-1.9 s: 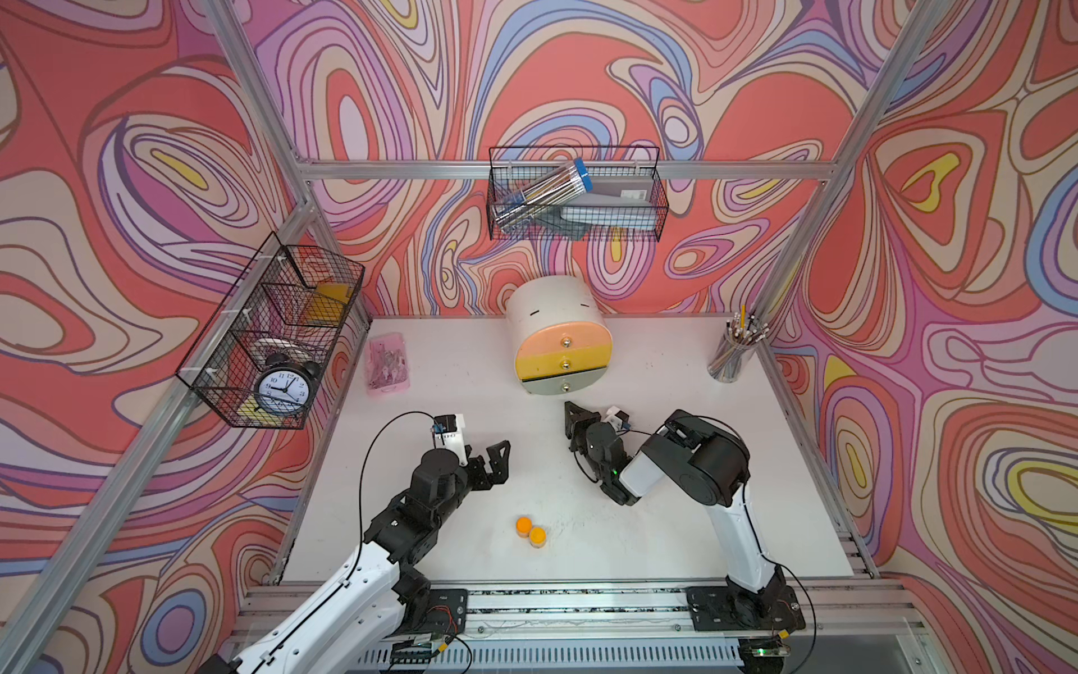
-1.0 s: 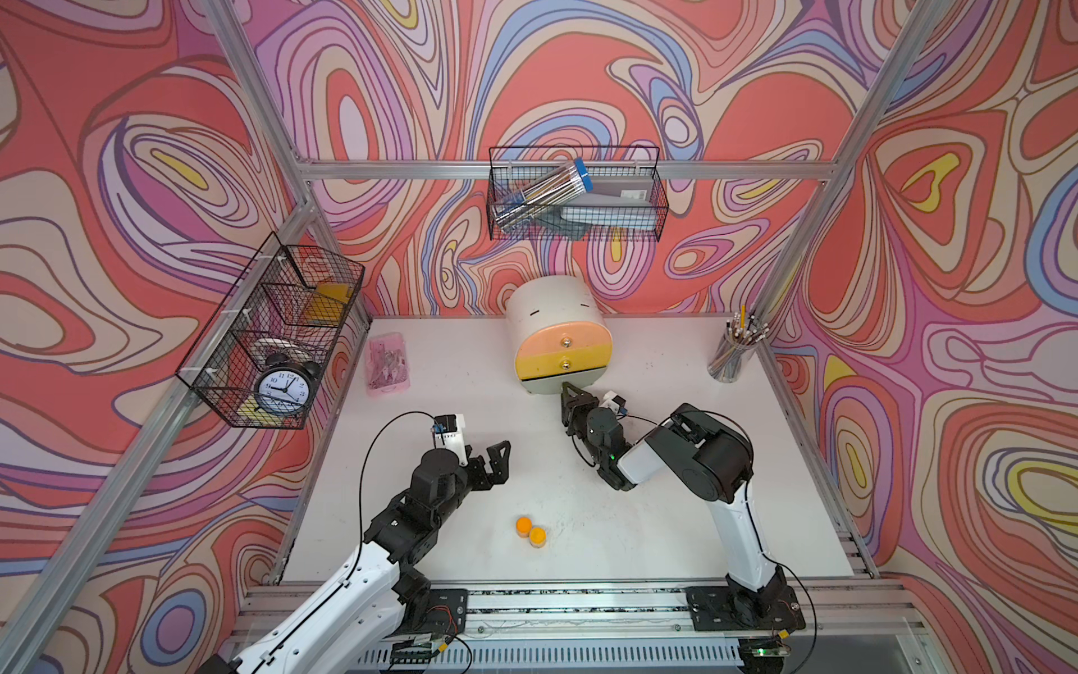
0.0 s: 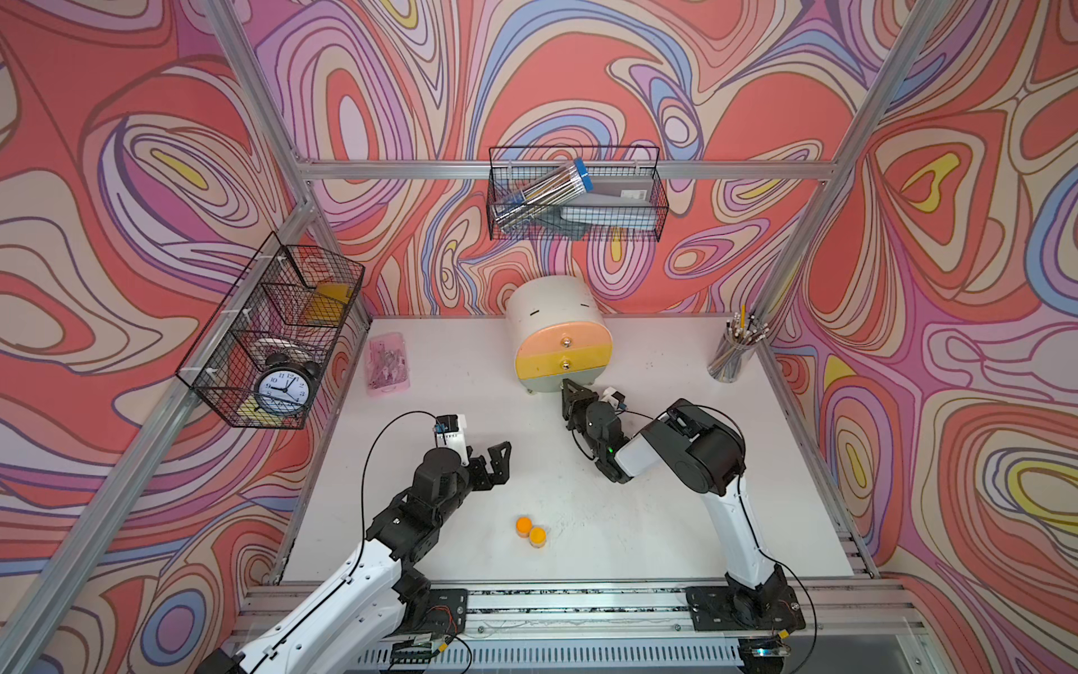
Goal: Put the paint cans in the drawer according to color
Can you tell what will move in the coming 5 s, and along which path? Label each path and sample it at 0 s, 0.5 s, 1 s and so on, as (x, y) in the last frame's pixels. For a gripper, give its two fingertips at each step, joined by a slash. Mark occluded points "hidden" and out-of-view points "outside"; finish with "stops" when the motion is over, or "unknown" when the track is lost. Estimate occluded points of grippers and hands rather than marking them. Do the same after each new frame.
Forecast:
robot's left gripper: (471, 449)/(509, 445) (471, 448)/(509, 445) (471, 448)/(509, 445) (471, 448)/(509, 445) (471, 449)/(509, 445) (471, 467)/(510, 462) (485, 510)/(527, 512) (510, 516)/(544, 511) (509, 526)/(538, 515) (526, 529)/(537, 524) (538, 423)/(554, 419)
robot's right gripper: (565, 381)/(564, 388) (565, 381)/(564, 388) (569, 392)/(567, 398) (567, 406)/(566, 412) (570, 414)/(569, 423) (582, 398)/(595, 422) (630, 412)/(674, 409) (628, 469)/(666, 451) (637, 476)/(670, 453) (640, 483)/(670, 457) (639, 485)/(669, 458)

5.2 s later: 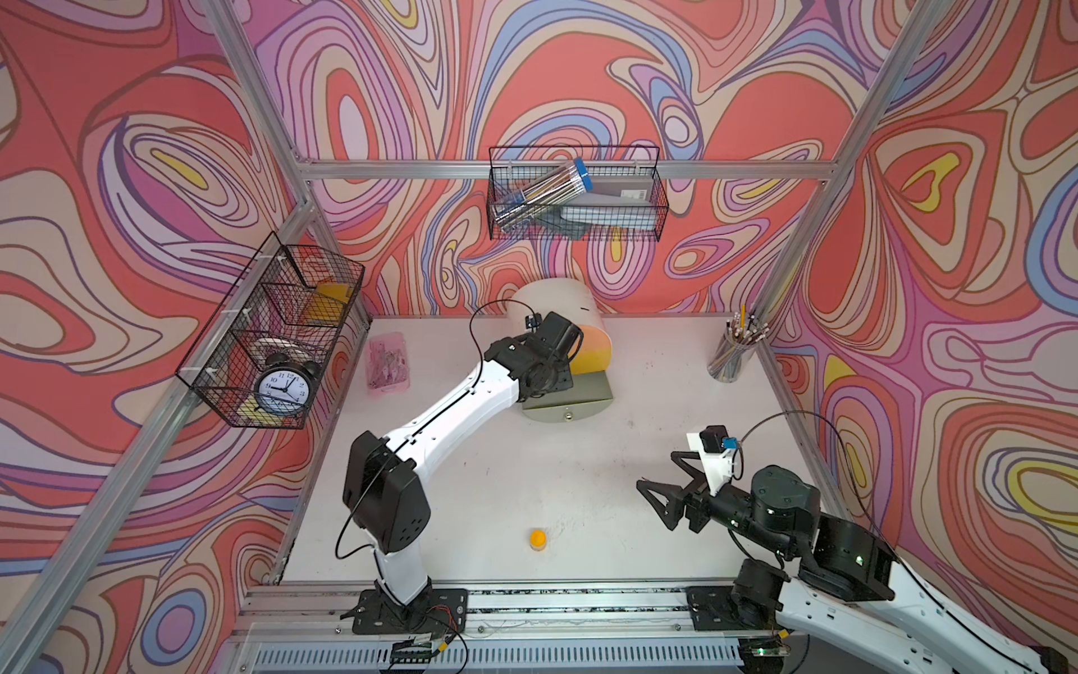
robot's left gripper: (544, 380)/(559, 378) (545, 394)/(559, 395) (540, 396)/(560, 398) (533, 393)/(559, 393) (462, 405)/(512, 412) (428, 428)/(479, 438) (421, 435)/(473, 445) (423, 434)/(475, 445) (423, 435)/(475, 446) stops
robot's right gripper: (639, 483)/(671, 457) (636, 482)/(670, 457) (636, 482)/(670, 457) (616, 489)/(651, 464) (545, 550)/(573, 514) (523, 557)/(539, 535) (526, 549)/(544, 524) (524, 545)/(540, 523) (533, 518)/(542, 507) (577, 390)/(590, 385) (570, 392)/(588, 386)

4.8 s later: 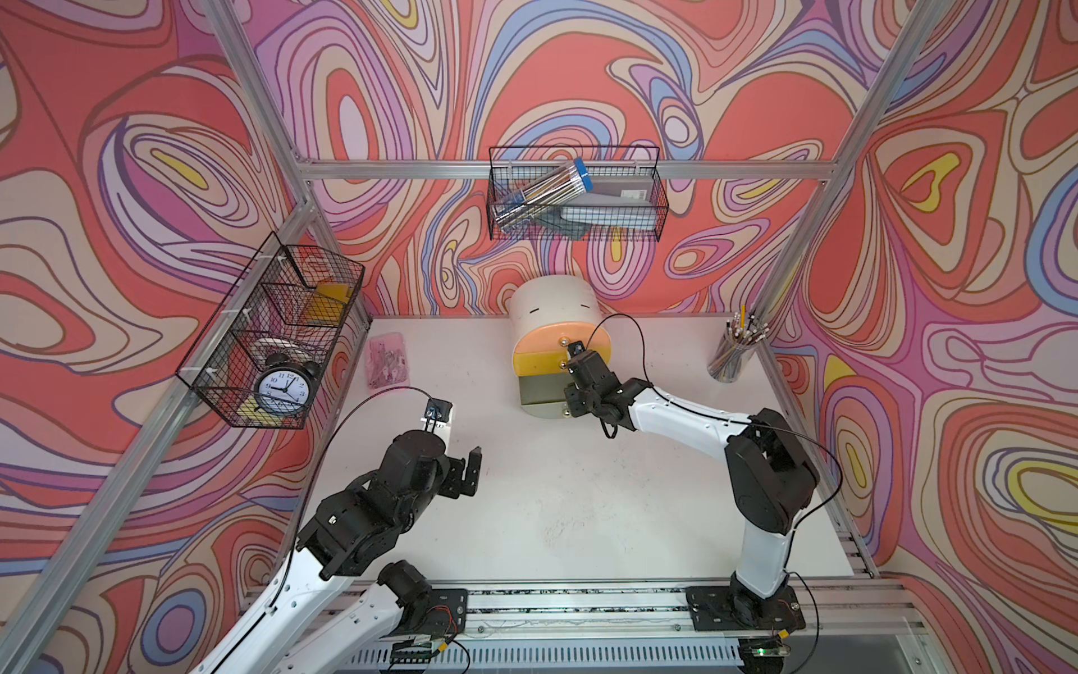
robot's left gripper: (429, 439)/(479, 451) (440, 432)/(490, 439) (432, 427)/(483, 433) (433, 428)/(484, 434) (433, 431)/(484, 438) (437, 433)/(487, 441) (437, 434)/(487, 442) (437, 435)/(486, 440) (451, 420)/(498, 420) (429, 431)/(472, 433) (418, 417)/(463, 412)
robot's right gripper: (573, 391)/(585, 387) (576, 392)/(602, 384) (575, 431)/(601, 425) (555, 416)/(592, 411) (545, 392)/(583, 389) (538, 380)/(575, 378) (546, 392)/(584, 386) (618, 393)/(663, 379) (661, 414)/(704, 408) (685, 381)/(726, 386) (683, 387)/(723, 392)

